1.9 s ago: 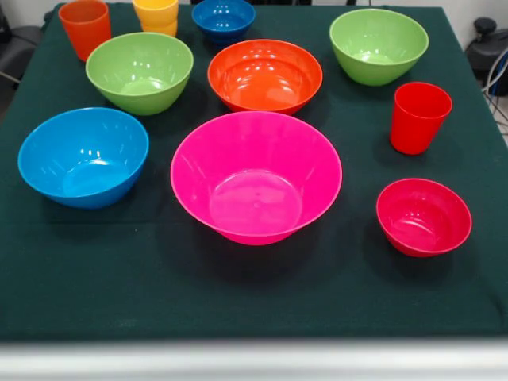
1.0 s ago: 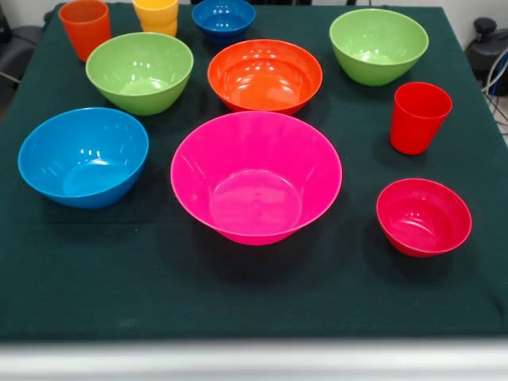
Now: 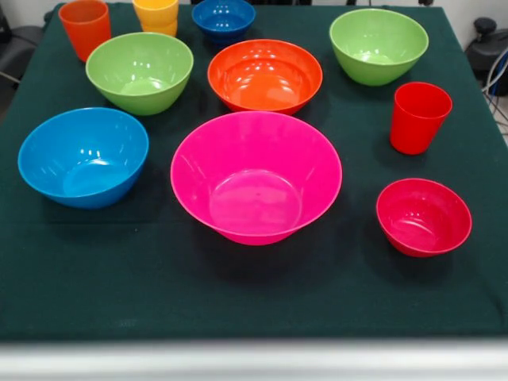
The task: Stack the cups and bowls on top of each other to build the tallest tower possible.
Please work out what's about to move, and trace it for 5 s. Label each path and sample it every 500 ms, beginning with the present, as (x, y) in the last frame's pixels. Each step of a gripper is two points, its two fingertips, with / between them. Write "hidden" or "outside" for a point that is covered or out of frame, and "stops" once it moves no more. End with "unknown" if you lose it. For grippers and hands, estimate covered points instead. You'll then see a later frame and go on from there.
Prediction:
gripper: outside (472, 37)/(435, 45) (483, 77)/(447, 84) (458, 114)/(423, 120) (433, 116)/(400, 120) (424, 90)/(390, 93) (406, 83)/(373, 85) (385, 80)/(354, 82) (387, 66)/(358, 69) (398, 64)/(369, 66) (418, 59)/(387, 62)

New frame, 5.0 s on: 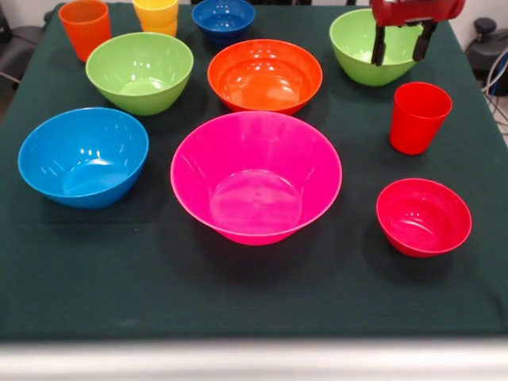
red cup: (419, 117) (419, 117) (419, 117) (419, 117) (419, 117) (419, 117) (425, 116) (441, 117) (443, 118) (438, 110) (422, 92)
gripper: (418, 59)/(388, 62) (427, 56)/(396, 59) (427, 70)/(395, 74) (426, 90)/(395, 93) (422, 106)/(391, 109) (418, 118)/(390, 121) (426, 124)/(399, 127) (417, 135)/(417, 135) (419, 136)/(419, 136) (417, 125)/(417, 125) (392, 109)/(392, 109)

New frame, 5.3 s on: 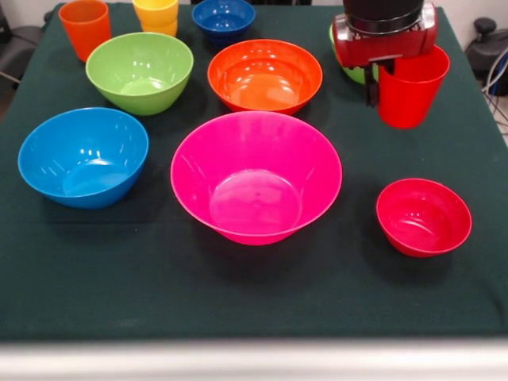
red cup: (411, 84) (432, 76) (434, 88) (416, 104) (383, 114) (350, 128) (312, 151) (280, 169) (262, 173) (251, 188) (243, 193)
gripper: (384, 103)/(384, 103) (404, 95)/(404, 95) (410, 111)/(410, 111) (388, 124)/(388, 124) (354, 131)/(354, 131) (320, 147)/(320, 147) (284, 175)/(284, 175) (256, 192)/(256, 192) (241, 193)/(241, 193) (251, 183)/(243, 186) (258, 174)/(225, 183)

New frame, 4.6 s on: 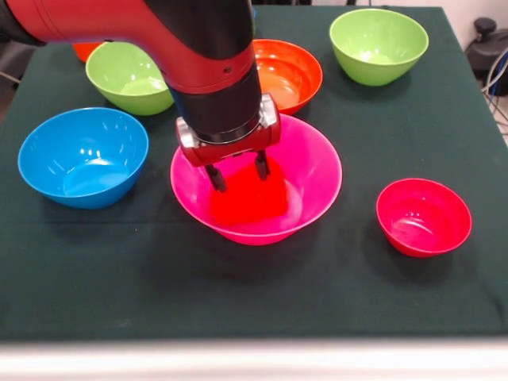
large pink bowl: (256, 177) (256, 177) (256, 177) (250, 180) stops
gripper: (260, 178)/(236, 186) (257, 173)/(224, 182) (258, 166)/(224, 175) (241, 169)/(241, 169) (239, 168)/(239, 168) (241, 168)/(238, 169) (263, 164)/(229, 174) (304, 142)/(271, 154) (353, 120)/(322, 133) (346, 123)/(315, 134) (324, 118)/(292, 127)

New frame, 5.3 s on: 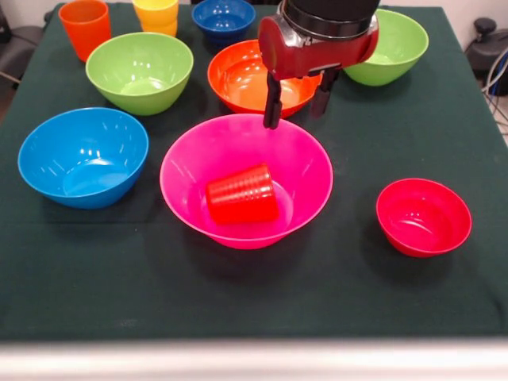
gripper: (316, 116)/(282, 124) (325, 137)/(292, 144) (323, 151)/(290, 157) (298, 157)/(268, 163) (282, 159)/(254, 164) (277, 165)/(251, 168) (273, 171)/(246, 173) (266, 180)/(239, 182) (265, 184)/(238, 185) (261, 183)/(240, 184) (241, 188)/(241, 188)

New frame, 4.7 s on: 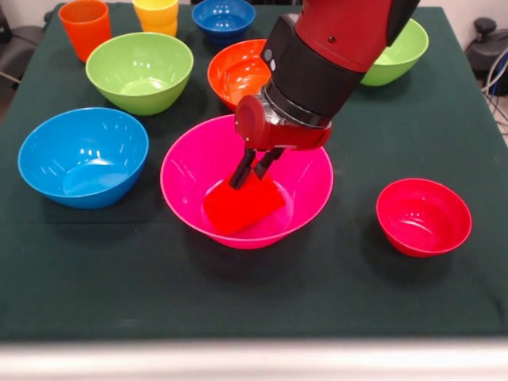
red cup: (243, 199) (252, 196) (262, 199) (259, 201) (258, 197) (265, 190) (271, 187) stops
gripper: (250, 186)/(243, 186) (241, 189)/(241, 189) (248, 194)/(248, 194) (234, 202)/(234, 202) (230, 197)/(230, 197) (239, 183)/(239, 183) (247, 183)/(247, 183) stops

